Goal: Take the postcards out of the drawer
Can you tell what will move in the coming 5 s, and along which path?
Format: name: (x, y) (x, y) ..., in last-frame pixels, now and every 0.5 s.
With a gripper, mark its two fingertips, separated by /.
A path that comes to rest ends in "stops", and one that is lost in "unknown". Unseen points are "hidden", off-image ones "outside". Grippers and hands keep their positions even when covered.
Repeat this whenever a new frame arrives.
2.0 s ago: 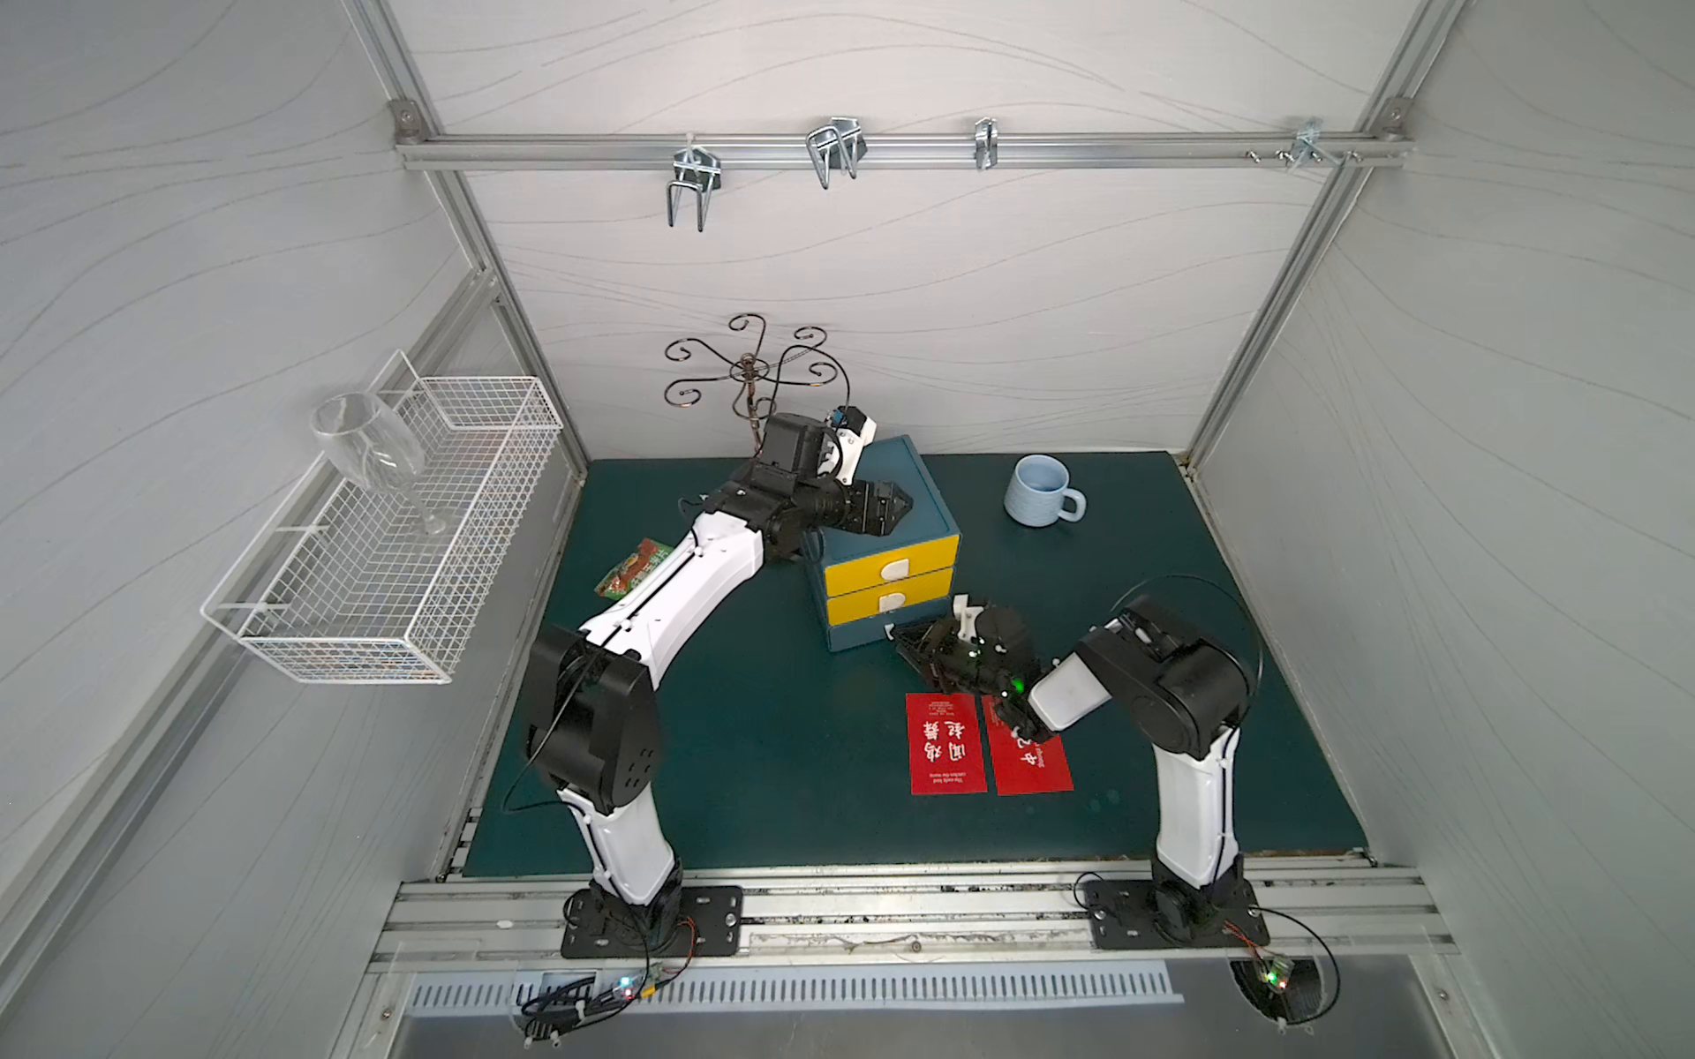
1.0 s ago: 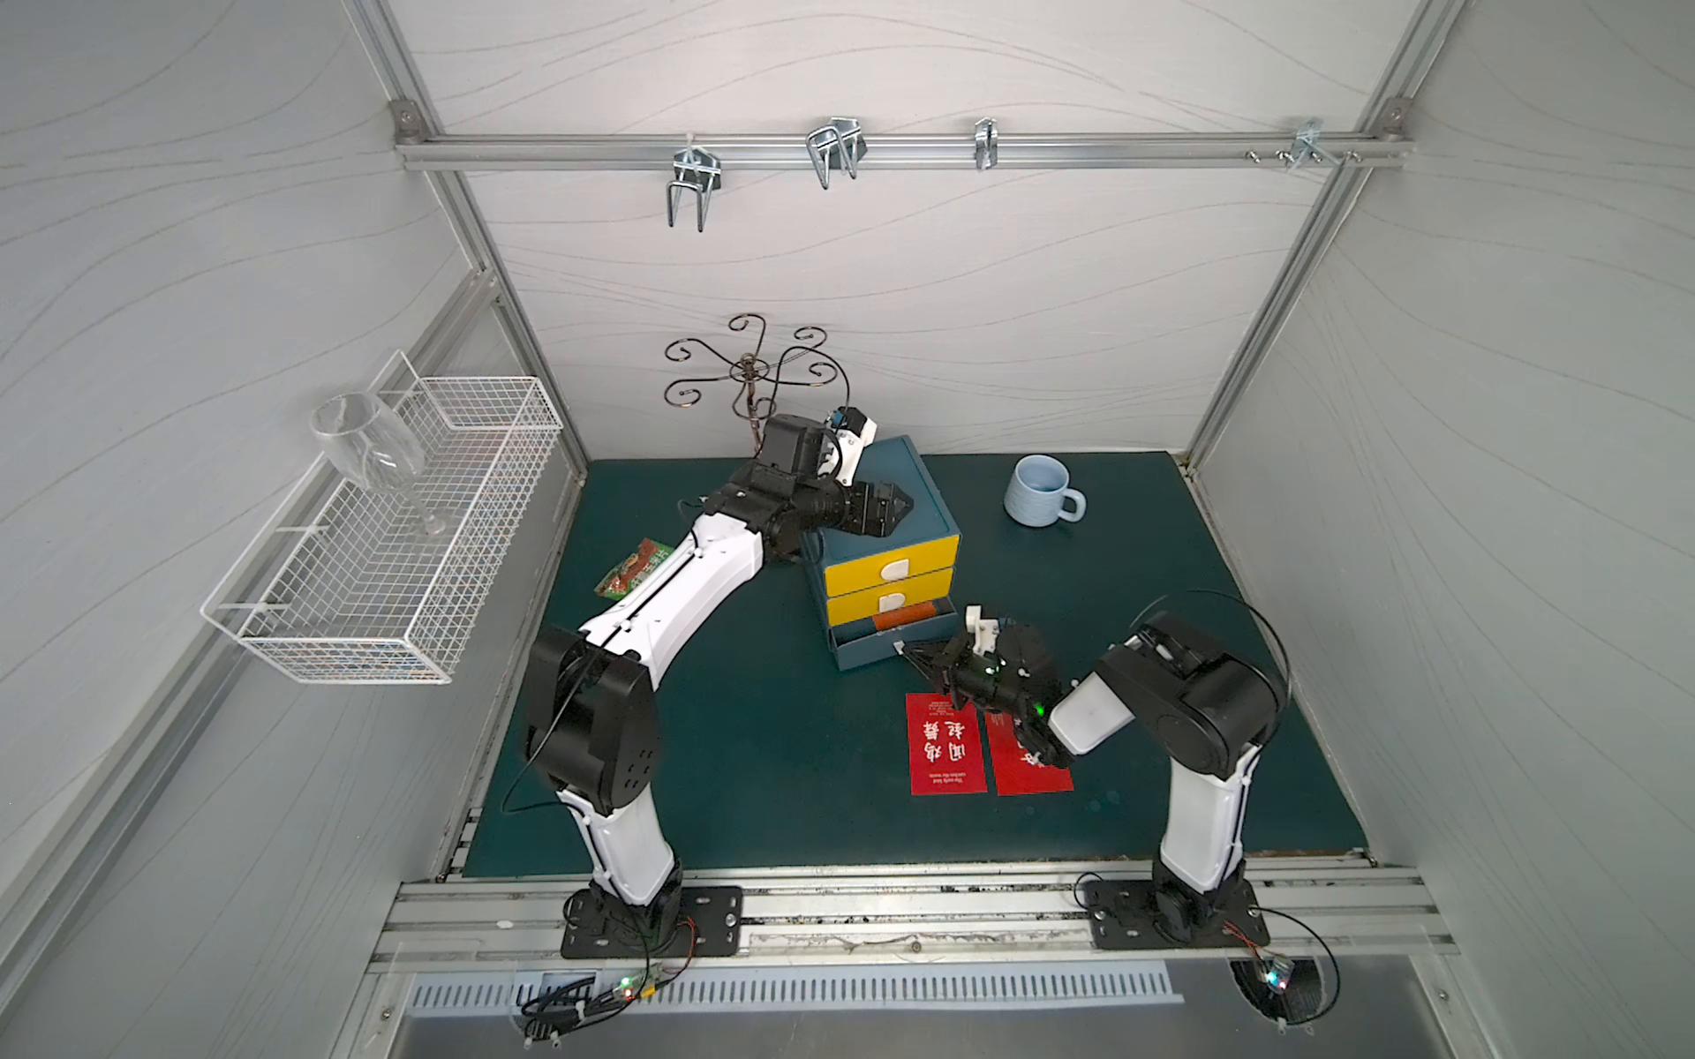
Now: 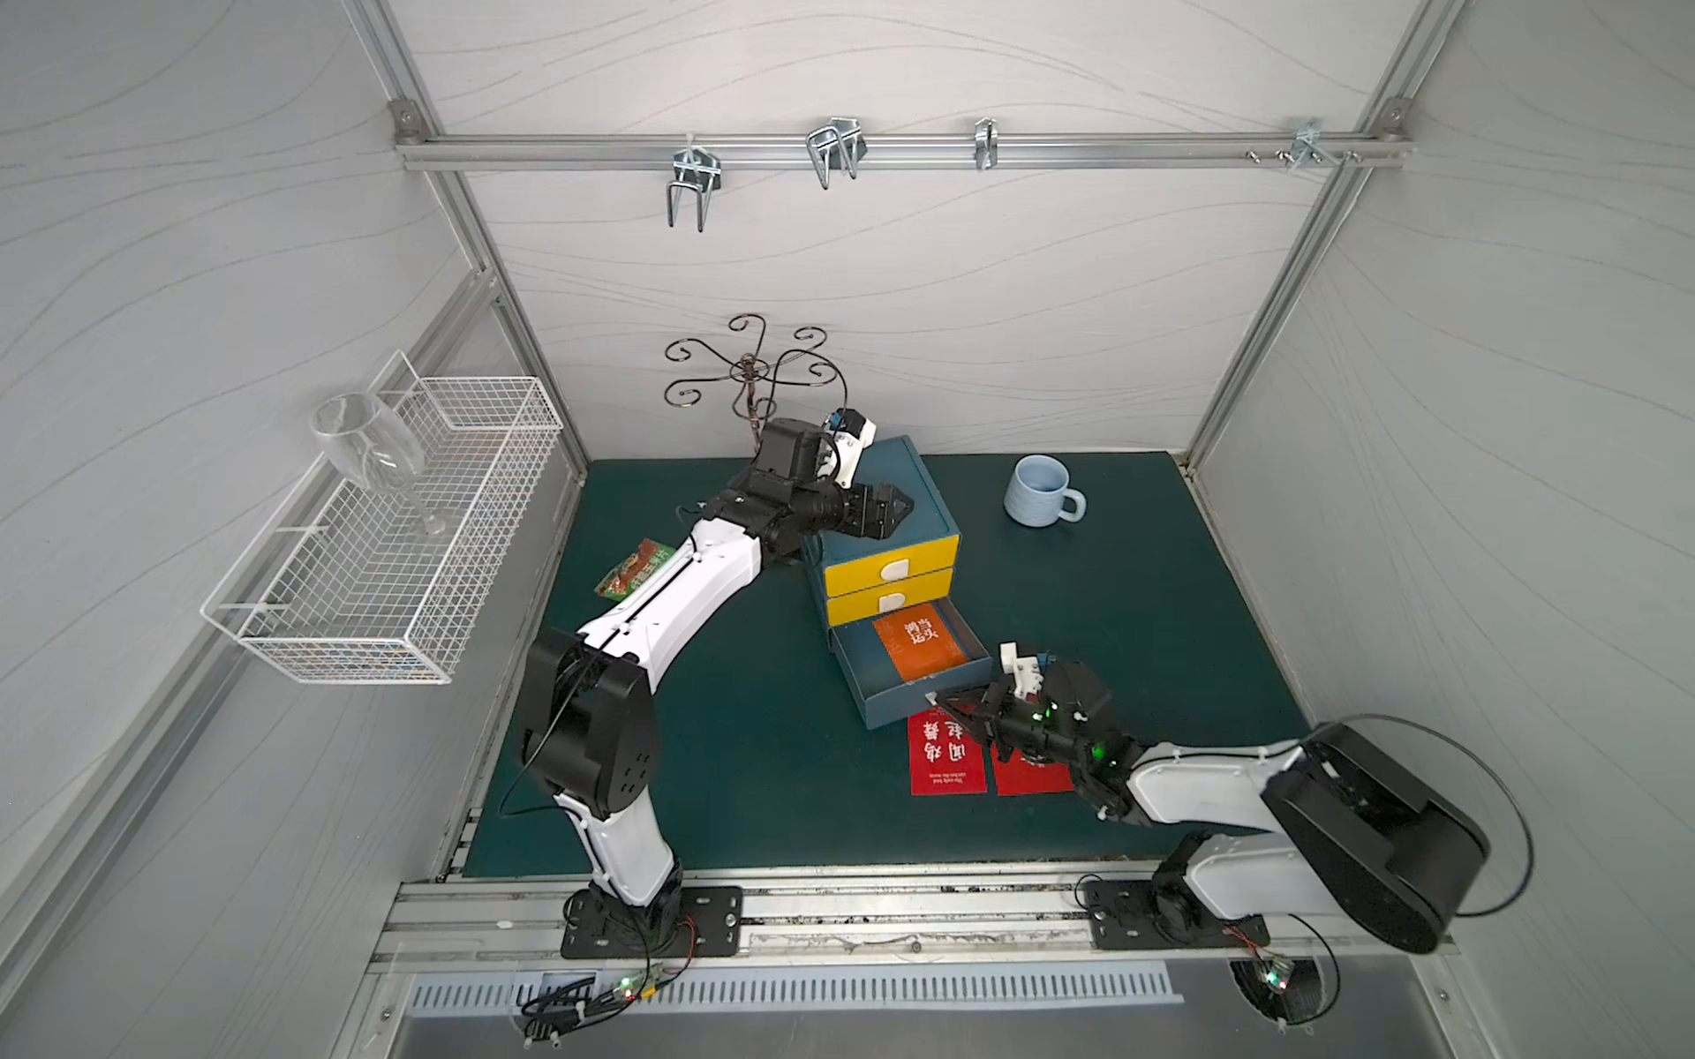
left gripper: (903, 519)/(914, 500) (903, 519)/(914, 500) (903, 519)/(914, 500) (905, 519)/(916, 500) (906, 516)/(916, 500) (882, 527)/(893, 508) (904, 635)/(910, 612) (917, 667)/(924, 645) (928, 679)/(936, 656) stops
right gripper: (935, 696)/(938, 704) (948, 720)/(951, 728) (941, 725)/(944, 733) (940, 722)/(945, 733) (940, 710)/(948, 731) (975, 649)/(985, 667) stops

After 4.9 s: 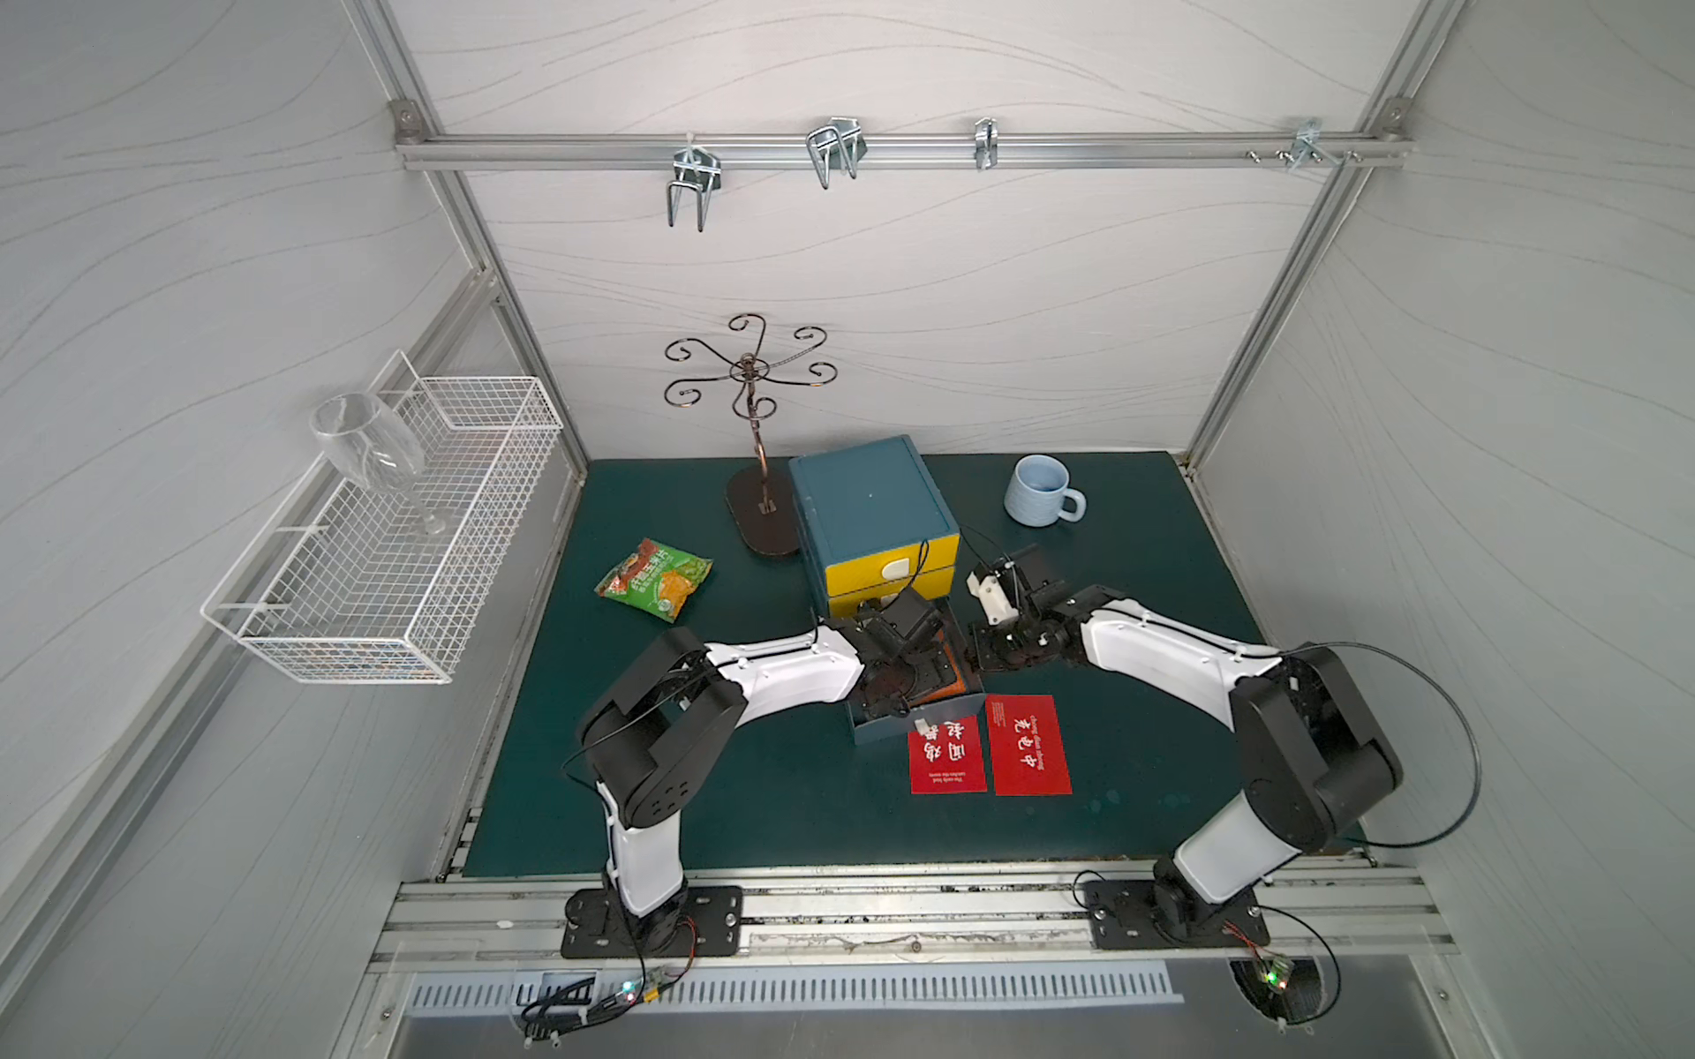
orange postcard: (924, 657) (926, 648) (927, 640) (927, 638) (927, 636) (925, 633) (926, 634) (926, 639) (931, 648) (949, 647) (963, 643)
right gripper: (964, 646)/(972, 665) (965, 645)/(973, 663) (967, 643)/(975, 662) (967, 643)/(975, 662) (967, 643)/(975, 662) (958, 639)/(966, 658) (964, 618)/(973, 635) (973, 602)/(985, 620) (966, 623)/(979, 646) (958, 627)/(964, 644) (957, 626)/(957, 635)

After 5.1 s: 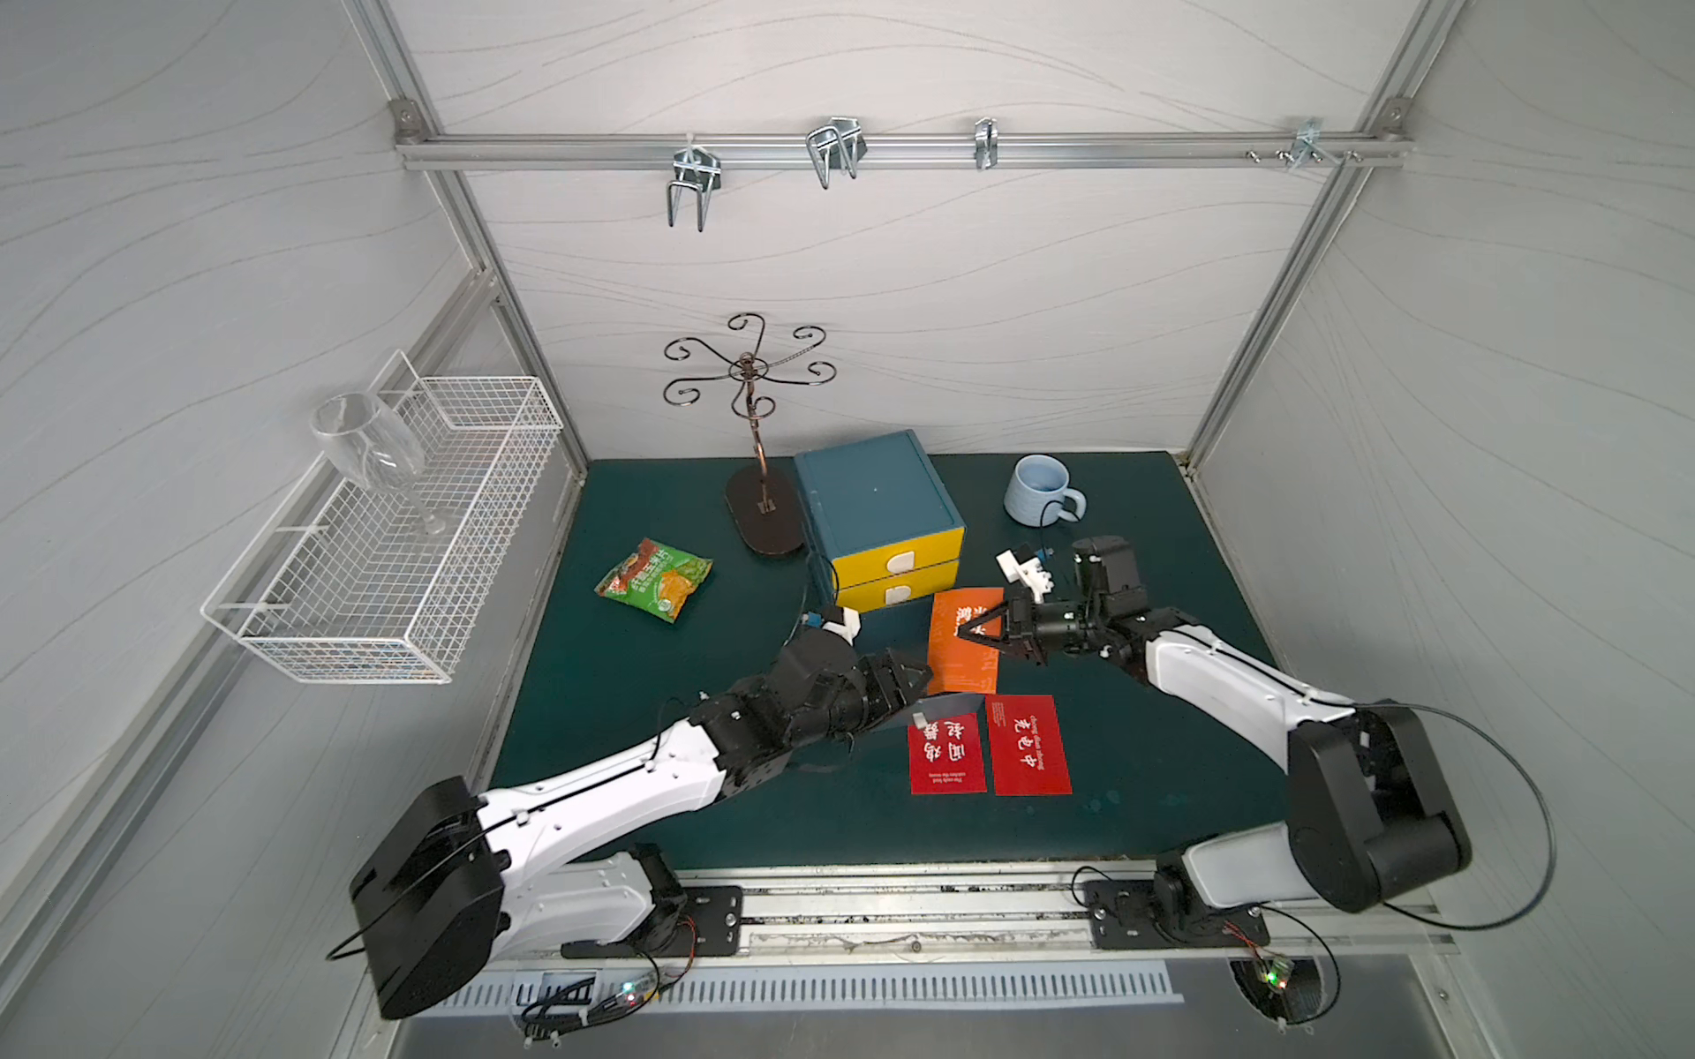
orange postcard: (964, 641) (980, 630) (983, 620) (969, 627) (965, 637) (1007, 644) (1048, 664) (1073, 693) (1089, 714) (1089, 721) (1091, 729)
left gripper: (930, 686)/(930, 665) (948, 688)/(948, 665) (967, 678)/(969, 657) (950, 684)/(953, 664) (930, 687)/(933, 667) (892, 680)/(896, 650) (861, 663)/(866, 632) (851, 646)/(856, 617) stops
right gripper: (959, 625)/(959, 633) (975, 614)/(975, 622) (977, 604)/(977, 612) (964, 614)/(964, 622) (959, 626)/(960, 634) (1002, 634)/(1004, 642) (1042, 653)/(1045, 660) (1066, 678)/(1072, 681) (1081, 698)/(1089, 698) (1083, 703)/(1090, 703) (1094, 711)/(1102, 711)

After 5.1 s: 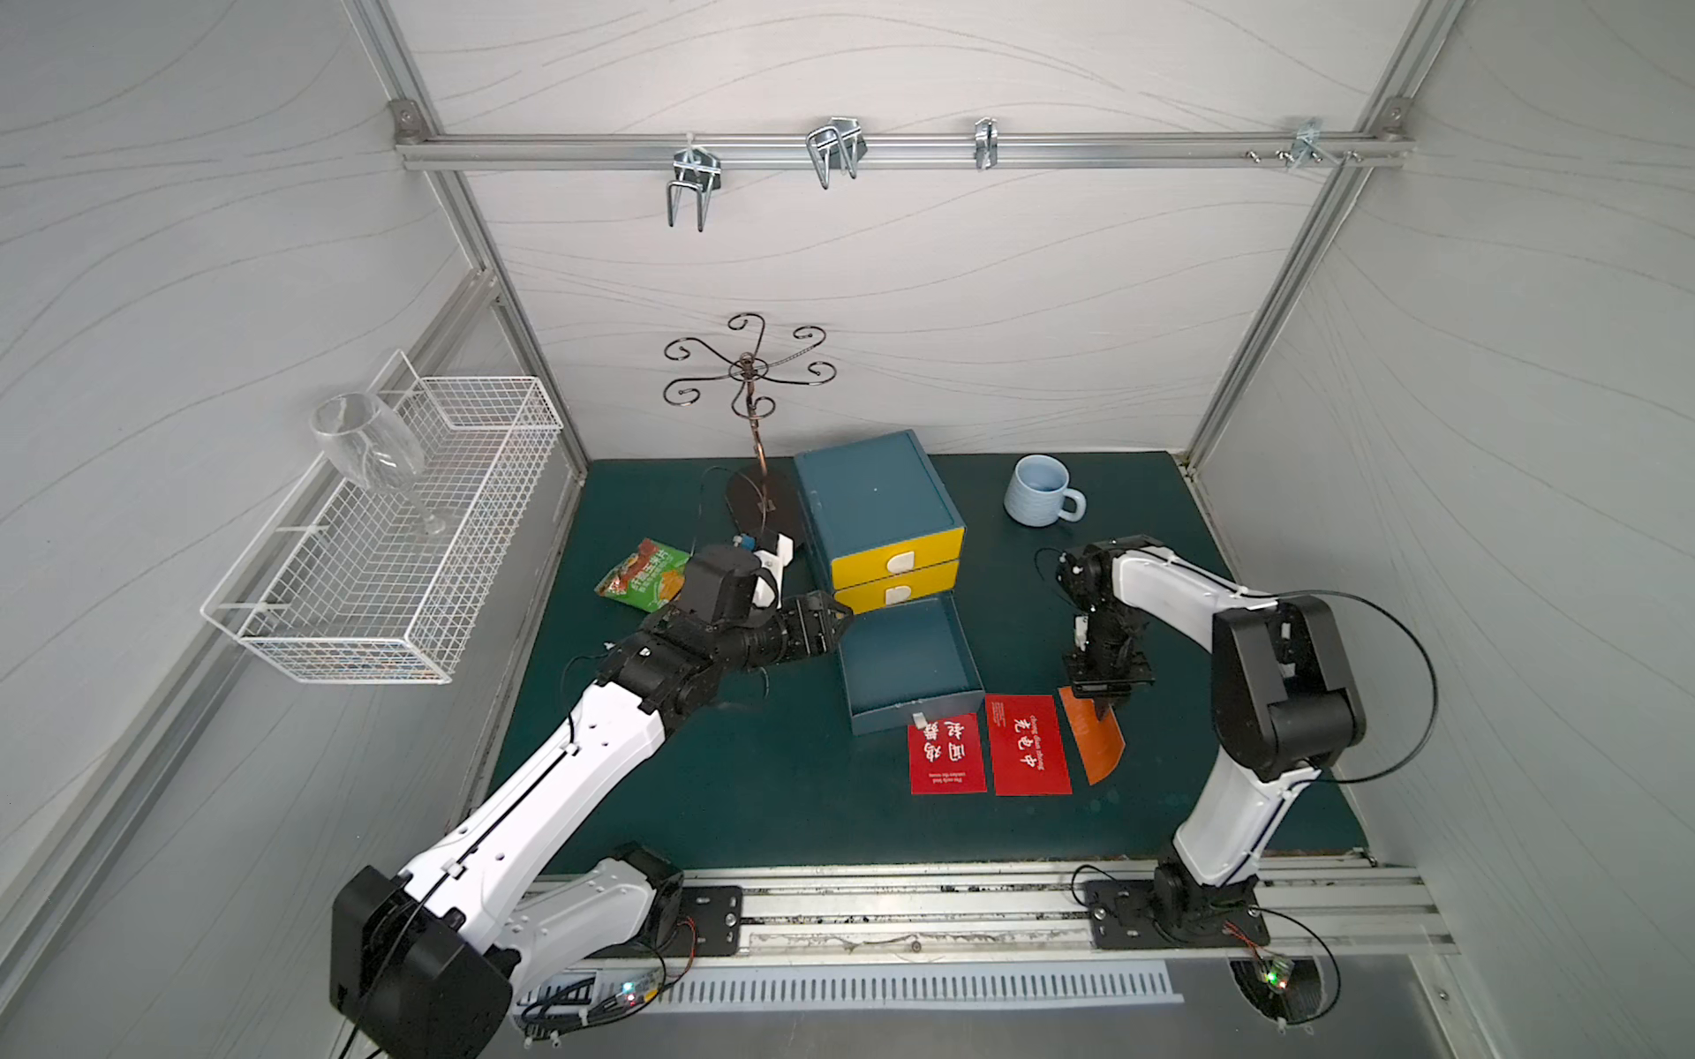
teal drawer: (906, 662) (906, 662) (906, 662) (906, 662) (906, 662) (906, 662) (906, 662) (906, 662) (904, 654) (902, 641) (899, 628)
left gripper: (842, 635)/(847, 609) (842, 635)/(847, 609) (842, 635)/(847, 609) (840, 635)/(845, 609) (848, 611)/(855, 585) (871, 549)/(880, 525) (889, 523)/(899, 502) stops
right gripper: (1096, 712)/(1104, 712) (1102, 723)/(1110, 720) (1099, 725)/(1144, 715) (1099, 728)/(1163, 719) (1081, 716)/(1146, 712) (1035, 685)/(1077, 691) (979, 695)/(1000, 704) (946, 706)/(957, 714) (935, 694)/(945, 702) (925, 678)/(936, 686) (916, 662)/(926, 670)

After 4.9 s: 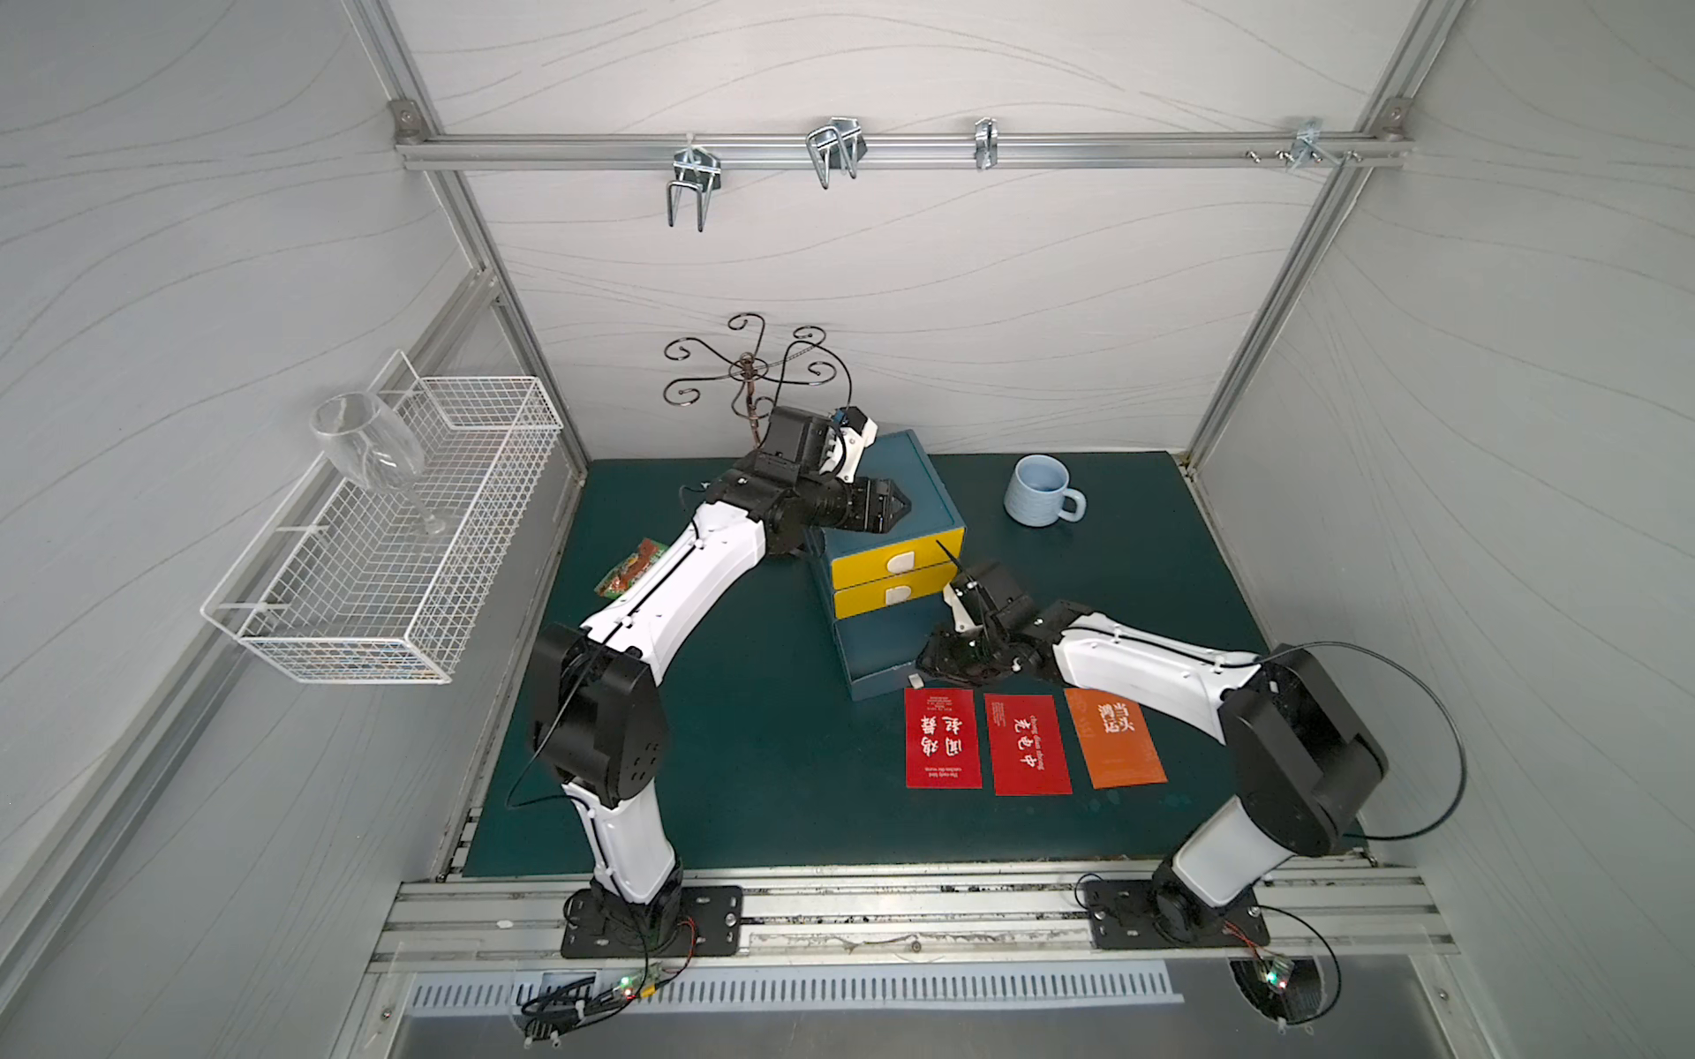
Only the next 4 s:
teal drawer: (900, 630) (893, 612) (887, 596) (882, 584) stops
left gripper: (900, 516)/(911, 500) (900, 516)/(911, 500) (903, 516)/(914, 500) (903, 518)/(914, 502) (903, 519)/(914, 503) (869, 519)/(882, 501) (732, 624)/(736, 592) (721, 644)/(722, 613) (726, 646)/(726, 617)
right gripper: (916, 665)/(927, 672) (914, 643)/(922, 654) (924, 633)/(932, 643) (923, 624)/(930, 635) (924, 617)/(932, 628) (957, 573)/(969, 597) (1056, 604)/(1060, 636) (1070, 607)/(1073, 637) (1070, 604)/(1073, 633)

